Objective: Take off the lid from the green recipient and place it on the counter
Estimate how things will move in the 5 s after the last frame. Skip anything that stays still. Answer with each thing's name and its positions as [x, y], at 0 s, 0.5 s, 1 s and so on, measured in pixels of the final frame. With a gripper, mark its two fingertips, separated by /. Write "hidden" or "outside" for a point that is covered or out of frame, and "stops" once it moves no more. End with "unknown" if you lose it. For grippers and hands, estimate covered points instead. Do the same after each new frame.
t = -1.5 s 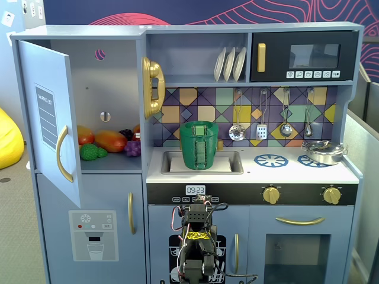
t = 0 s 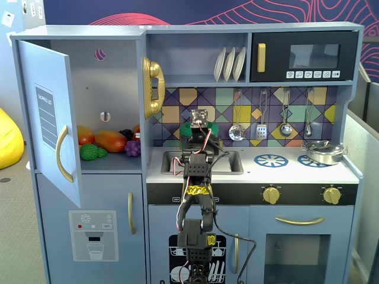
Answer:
green round lid: [199, 129] [199, 129] [199, 129] [199, 125] [232, 126] [265, 137] [274, 157] [273, 162] [271, 163] stops
black robot gripper: [195, 137]/[213, 136] [194, 131]/[211, 131] [194, 128]/[207, 128] [193, 124]/[204, 124] [222, 125]/[232, 126] [252, 137]/[262, 140] [262, 157]/[271, 160] [262, 161]/[271, 164] [254, 161]/[263, 166] [231, 173]/[240, 176] [206, 199]/[212, 200]

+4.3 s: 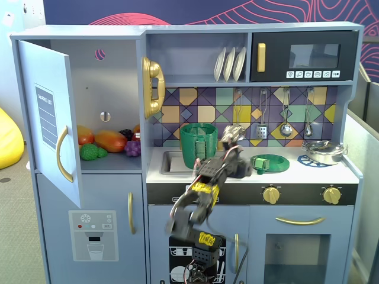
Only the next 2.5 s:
black robot gripper: [241, 162]/[250, 167] [216, 188]/[223, 191] [197, 209]/[201, 209] stops

